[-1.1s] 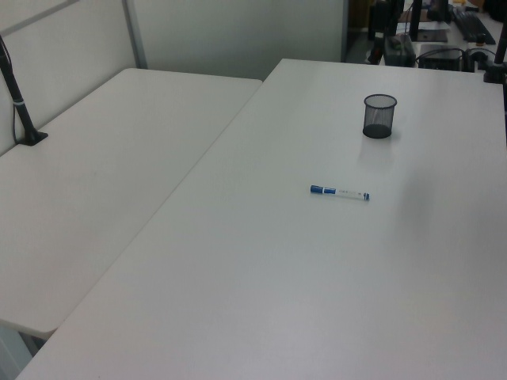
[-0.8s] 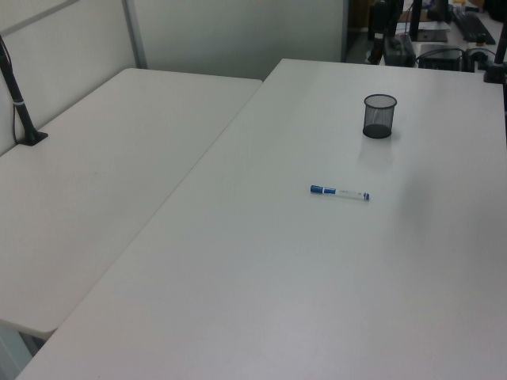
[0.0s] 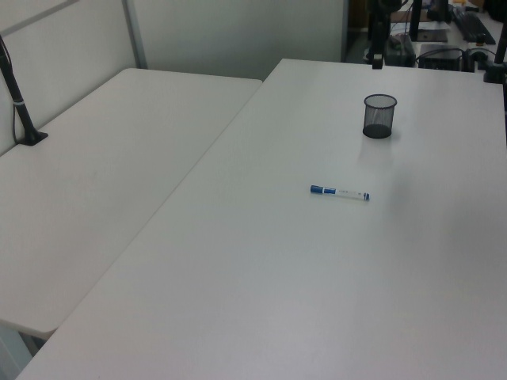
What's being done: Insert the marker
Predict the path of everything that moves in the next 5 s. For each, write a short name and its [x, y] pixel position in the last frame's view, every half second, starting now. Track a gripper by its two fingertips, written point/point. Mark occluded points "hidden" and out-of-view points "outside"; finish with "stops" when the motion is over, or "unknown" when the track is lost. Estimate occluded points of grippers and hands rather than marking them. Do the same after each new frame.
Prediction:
blue and white marker: [340, 192] [340, 192] [340, 192] [340, 192] [338, 193] [336, 151] [359, 85] [371, 77] [371, 91] [372, 103] [375, 110]
gripper: [381, 55]/[377, 69] [349, 103]/[341, 120] [330, 153]/[318, 173] [326, 179]/[315, 197] [319, 189]/[317, 193] [316, 152]/[313, 155] [342, 75]/[340, 77] [358, 65]/[356, 68] [355, 81]/[354, 83] [359, 81]/[353, 90] [375, 62]/[367, 75]

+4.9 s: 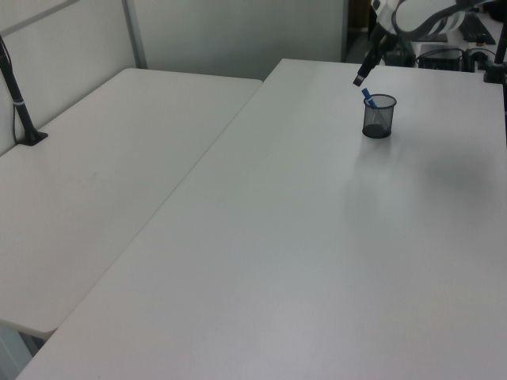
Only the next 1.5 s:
gripper: [367, 70]/[357, 84] [409, 32]/[403, 40] [421, 16]/[410, 20] [401, 33]/[386, 43]

